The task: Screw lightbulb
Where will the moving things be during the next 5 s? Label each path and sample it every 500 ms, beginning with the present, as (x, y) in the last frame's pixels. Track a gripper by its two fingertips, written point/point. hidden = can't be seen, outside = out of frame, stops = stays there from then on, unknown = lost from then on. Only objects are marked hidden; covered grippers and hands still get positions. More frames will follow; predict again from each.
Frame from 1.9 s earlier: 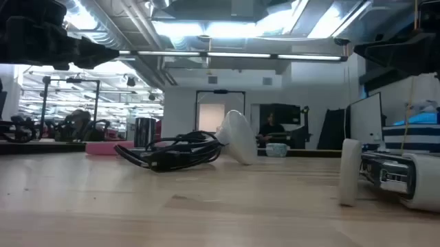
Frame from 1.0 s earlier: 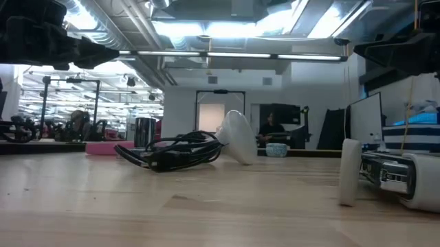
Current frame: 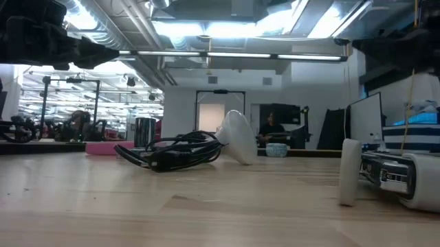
robot's left gripper: (119, 55)/(105, 52) (119, 55)/(105, 52) (119, 54)/(106, 53) (119, 59)/(106, 48) (119, 59)/(106, 45) (120, 56)/(109, 44) (121, 59)/(111, 45) stops
robot's right gripper: (361, 46)/(353, 44) (365, 10)/(355, 17) (341, 22)/(337, 31) (313, 31)/(314, 36) (284, 43)/(287, 45) (254, 68)/(256, 67) (236, 57)/(236, 57) (206, 88)/(209, 88) (231, 126)/(230, 121) (237, 129)/(237, 123) (215, 104)/(223, 107)

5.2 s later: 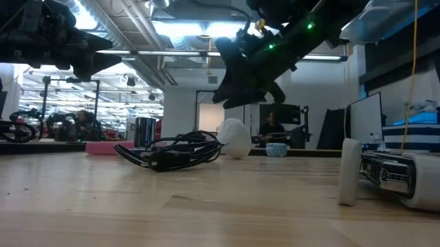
white light bulb: (233, 139) (231, 139) (231, 139) (232, 139) (230, 139) (217, 139) (205, 139) (196, 139) (199, 139) (204, 139) (211, 139)
robot's right gripper: (215, 103)/(224, 108) (207, 112)/(217, 120) (202, 111)/(214, 123) (205, 117)/(224, 136) (219, 136)/(237, 151) (203, 137)/(221, 150) (193, 122)/(210, 133) (192, 117)/(208, 125) (174, 127)/(191, 139) (182, 137)/(200, 148) (196, 141)/(213, 151)

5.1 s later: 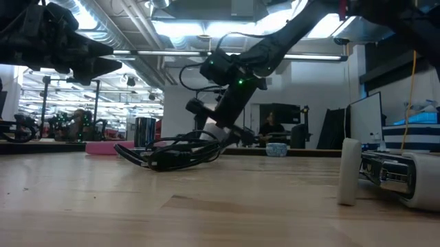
white light bulb: (212, 139) (210, 140) (207, 140) (205, 140) (202, 140) (211, 138) (244, 136) (258, 137) (251, 139) (245, 140) (239, 141)
coiled black power cord: (170, 152) (170, 152) (170, 152) (170, 152) (170, 152) (170, 152) (170, 152) (170, 152) (168, 152) (157, 152) (145, 152)
robot's left gripper: (122, 67)/(113, 54) (122, 67)/(114, 54) (122, 68)/(115, 55) (122, 67)/(115, 55) (122, 67)/(115, 55) (122, 68)/(115, 55) (122, 68)/(115, 55) (122, 68)/(115, 55) (122, 67)/(115, 55) (123, 72)/(116, 60) (123, 83)/(117, 73)
robot's right gripper: (197, 142)/(214, 152) (202, 143)/(219, 150) (209, 151)/(226, 154) (212, 154)/(228, 154) (211, 152)/(219, 153) (222, 158)/(229, 156) (277, 145)/(278, 140) (316, 132)/(313, 128) (283, 156)/(283, 152) (272, 169)/(269, 166) (280, 163)/(272, 162)

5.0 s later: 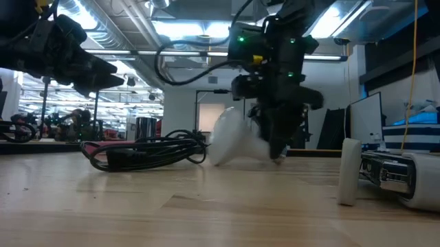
white light bulb: (239, 141) (236, 140) (233, 140) (229, 140) (228, 140) (228, 140) (221, 140) (214, 139) (214, 139) (214, 139) (210, 139)
coiled black power cord: (145, 152) (141, 152) (136, 152) (135, 152) (135, 152) (135, 152) (130, 152) (119, 152) (116, 152) (115, 152) (108, 152)
robot's right gripper: (280, 163)/(272, 162) (272, 159)/(267, 159) (262, 157)/(257, 158) (254, 153)/(251, 153) (253, 151)/(249, 150) (244, 137)/(235, 134) (226, 137)/(220, 135) (219, 142)/(212, 140) (223, 146)/(216, 144) (228, 145)/(220, 144) (219, 153)/(211, 152)

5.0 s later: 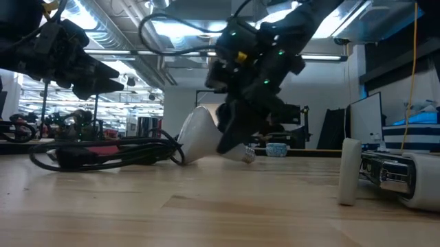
white light bulb: (210, 139) (203, 136) (197, 130) (190, 125) (172, 89) (154, 53) (142, 38) (138, 54) (136, 63) (140, 67) (140, 78)
coiled black power cord: (108, 152) (98, 152) (94, 152) (90, 152) stops
robot's left gripper: (123, 89)/(119, 78) (123, 91)/(118, 81) (123, 92)/(118, 82) (122, 92)/(117, 79) (123, 91)/(117, 78) (122, 91)/(118, 75) (120, 87)/(114, 65) (127, 68)/(120, 46) (126, 73)/(119, 51) (126, 73)/(120, 51) (125, 82)/(120, 62)
robot's right gripper: (219, 153)/(211, 152) (207, 159)/(201, 159) (205, 157)/(200, 158) (196, 151)/(191, 151) (169, 106)/(166, 109) (147, 64)/(145, 65) (142, 50)/(143, 51) (130, 71)/(131, 73) (127, 81)/(127, 81) (129, 91)/(130, 91) (135, 103)/(137, 100)

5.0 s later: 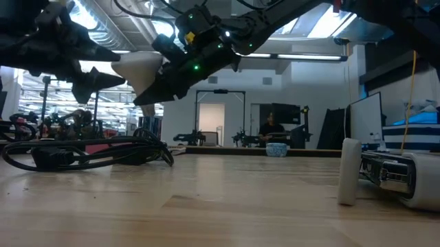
white light bulb: (140, 78) (140, 82) (141, 84) (143, 85) (143, 86) (142, 89) (128, 93) (92, 105) (57, 117) (28, 124) (5, 128)
robot's left gripper: (125, 82)/(120, 62) (124, 84)/(121, 65) (125, 86)/(122, 66) (125, 84)/(124, 65) (125, 86)/(123, 67) (124, 89)/(123, 70) (124, 89)/(123, 70) (126, 85)/(125, 66) (126, 85)/(126, 66) (128, 68)/(127, 49) (76, 63)/(77, 43)
robot's right gripper: (135, 103)/(137, 100) (138, 106)/(139, 104) (140, 110)/(141, 108) (141, 111)/(143, 109) (141, 111)/(143, 108) (147, 118)/(149, 115) (158, 113)/(159, 112) (176, 114)/(174, 114) (186, 105)/(185, 103) (197, 113)/(195, 111) (208, 118)/(204, 116)

